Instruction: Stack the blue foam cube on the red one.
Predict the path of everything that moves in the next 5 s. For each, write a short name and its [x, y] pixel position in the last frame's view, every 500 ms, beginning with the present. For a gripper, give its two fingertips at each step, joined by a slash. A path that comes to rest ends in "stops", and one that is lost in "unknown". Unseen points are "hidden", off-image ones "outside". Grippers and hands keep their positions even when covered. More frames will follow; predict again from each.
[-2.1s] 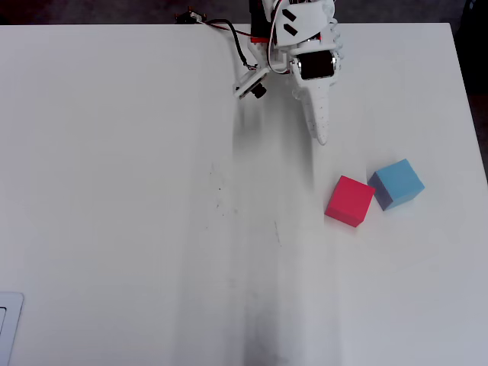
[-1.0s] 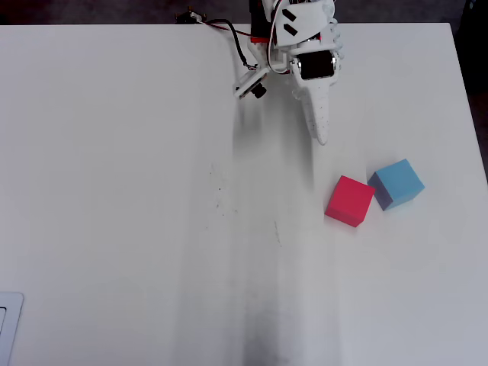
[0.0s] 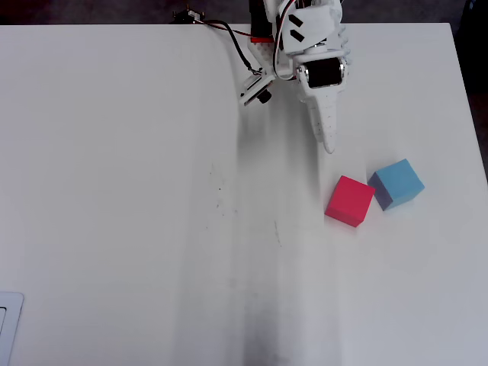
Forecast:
blue foam cube: [396, 185] [396, 185] [396, 185] [395, 185] [395, 185] [396, 181] [409, 165] [387, 174] [365, 184] [348, 191] [347, 191]
white robot gripper: [330, 152]/[320, 141] [386, 170]/[363, 155] [413, 189]/[383, 164] [417, 198]/[387, 166] [413, 201]/[387, 169] [413, 194]/[389, 168] [423, 177]/[397, 151] [398, 189]/[379, 162] [372, 201]/[360, 173] [353, 209]/[346, 180] [359, 201]/[349, 171]

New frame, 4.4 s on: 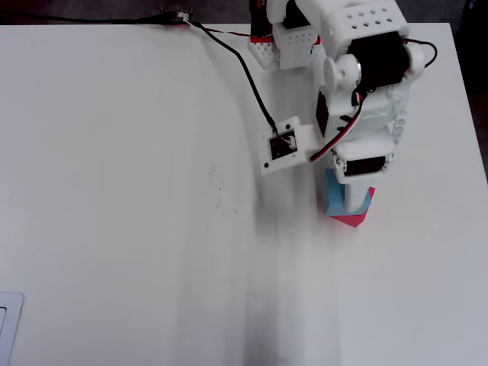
white robot gripper: [352, 210]/[345, 181] [358, 203]/[348, 173] [364, 195]/[351, 165] [334, 156]/[327, 139] [310, 125]/[307, 119] [309, 129]/[306, 124] [307, 134]/[305, 128] [306, 138]/[304, 132] [306, 141]/[304, 134] [307, 143]/[305, 136] [307, 145]/[305, 137]

